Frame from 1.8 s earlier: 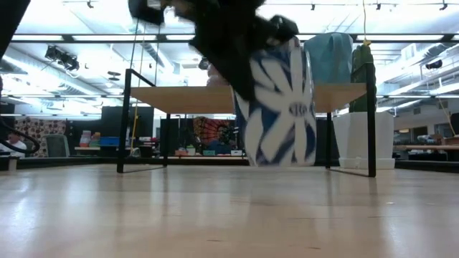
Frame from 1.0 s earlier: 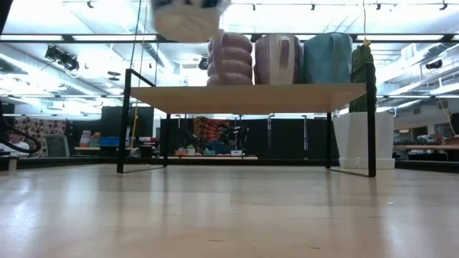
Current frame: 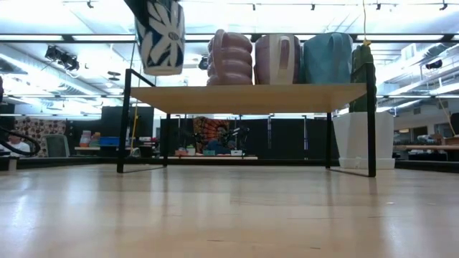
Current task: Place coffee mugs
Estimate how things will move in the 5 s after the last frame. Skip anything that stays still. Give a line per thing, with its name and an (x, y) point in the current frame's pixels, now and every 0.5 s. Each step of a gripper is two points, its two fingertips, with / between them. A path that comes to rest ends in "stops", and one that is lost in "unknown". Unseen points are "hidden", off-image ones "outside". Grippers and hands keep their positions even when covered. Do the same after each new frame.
blue and white floral mug: (161, 37) (174, 58) (183, 72) (185, 75) stops
left gripper: (147, 27)/(153, 26) (163, 52)/(169, 50) (175, 70)/(180, 67) (177, 77)/(182, 74) (177, 76)/(184, 73) (181, 73)/(189, 70) (184, 67)/(194, 62) (200, 35)/(201, 16) outside (214, 20)/(217, 16) (180, 30)/(184, 26)
right gripper: outside (354, 19)/(350, 14) (346, 15)/(342, 10) (339, 13)/(335, 10) (338, 14)/(334, 11) (338, 14)/(334, 10) (338, 12)/(335, 9) (347, 13)/(344, 9) (355, 16)/(351, 13) (389, 28)/(385, 24) (394, 16)/(390, 11)

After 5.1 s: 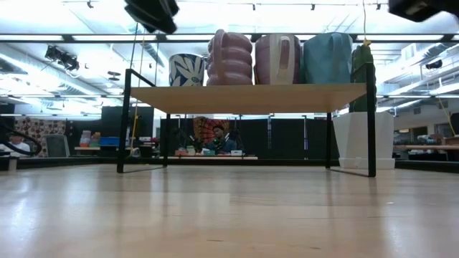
green and white mug: hidden hidden hidden (432, 117) (392, 127) (389, 127) (389, 127) (389, 127) (373, 127) (346, 126) (319, 126)
left gripper: (171, 33)/(176, 28) (139, 14)/(143, 9) (142, 18)/(147, 13) (155, 28)/(159, 21) (145, 52)/(150, 46) (148, 43)/(153, 38) (170, 58)/(176, 52) (197, 78)/(202, 73) (209, 82)/(215, 74) (213, 76)/(219, 63) (217, 70)/(222, 51)
right gripper: (393, 13)/(389, 7) (414, 27)/(410, 19) (413, 57)/(407, 50) (406, 90)/(398, 86) (379, 115)/(373, 110) (362, 90)/(354, 85) (381, 98)/(373, 93) (408, 115)/(403, 108) (404, 132)/(399, 125) (378, 148)/(374, 141) (352, 165)/(349, 158)

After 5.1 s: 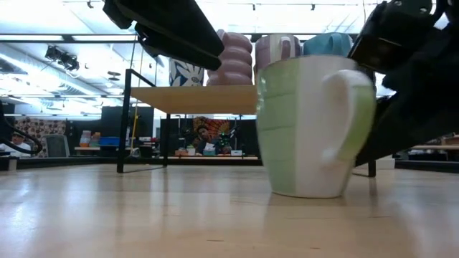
green and white mug: (313, 125) (269, 126) (247, 127) (247, 127) (247, 127) (247, 127) (247, 127) (234, 128) (184, 90) (143, 61) (101, 32)
left gripper: (217, 69)/(223, 49) (213, 54)/(220, 32) (229, 48)/(240, 26) (256, 49)/(271, 28) (261, 46)/(280, 22) (275, 62)/(278, 46) (301, 85)/(276, 85) (266, 115)/(257, 106) (195, 70)/(196, 64) (146, 39)/(150, 35) (96, 9)/(103, 6)
right gripper: (347, 168)/(344, 161) (313, 151)/(310, 137) (293, 135)/(288, 121) (302, 144)/(297, 135) (331, 120)/(327, 114) (356, 90)/(352, 85) (373, 72)/(369, 67) (373, 72)/(368, 66) (376, 69)/(372, 63) (379, 64)/(375, 58) (383, 59)/(379, 53)

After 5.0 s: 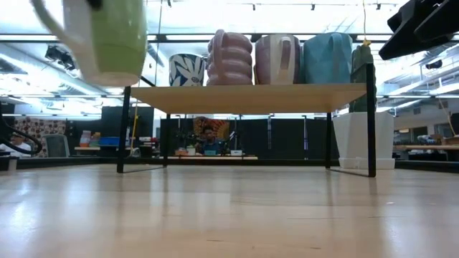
green and white mug: (101, 32) (147, 37) (166, 47) (172, 58) (173, 59) stops
left gripper: (96, 9)/(103, 6) (153, 22)/(157, 19) (171, 34)/(173, 31) (176, 46)/(177, 43) (178, 47)/(177, 43) (179, 48)/(177, 44) (189, 21)/(184, 16) (145, 11)/(148, 4) (142, 30)/(141, 20) (147, 54)/(139, 41) (137, 56)/(128, 45)
right gripper: (383, 59)/(379, 53) (376, 61)/(372, 55) (365, 62)/(361, 55) (358, 60)/(354, 54) (357, 58)/(353, 52) (356, 56)/(352, 50) (358, 27)/(354, 20) (390, 10)/(385, 5) (384, 9)/(389, 1) (373, 11)/(390, 0) (380, 10)/(399, 0)

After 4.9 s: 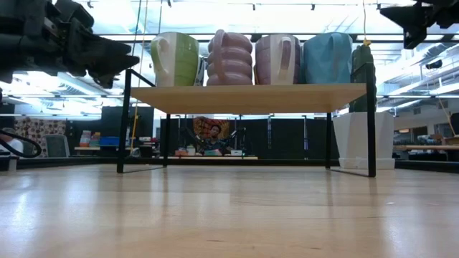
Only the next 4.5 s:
left gripper: (140, 59)/(132, 49) (123, 44)/(112, 32) (122, 40)/(111, 26) stops
right gripper: (379, 11)/(399, 0) (383, 9)/(402, 0) (384, 15)/(403, 0) (384, 23)/(403, 0) stops

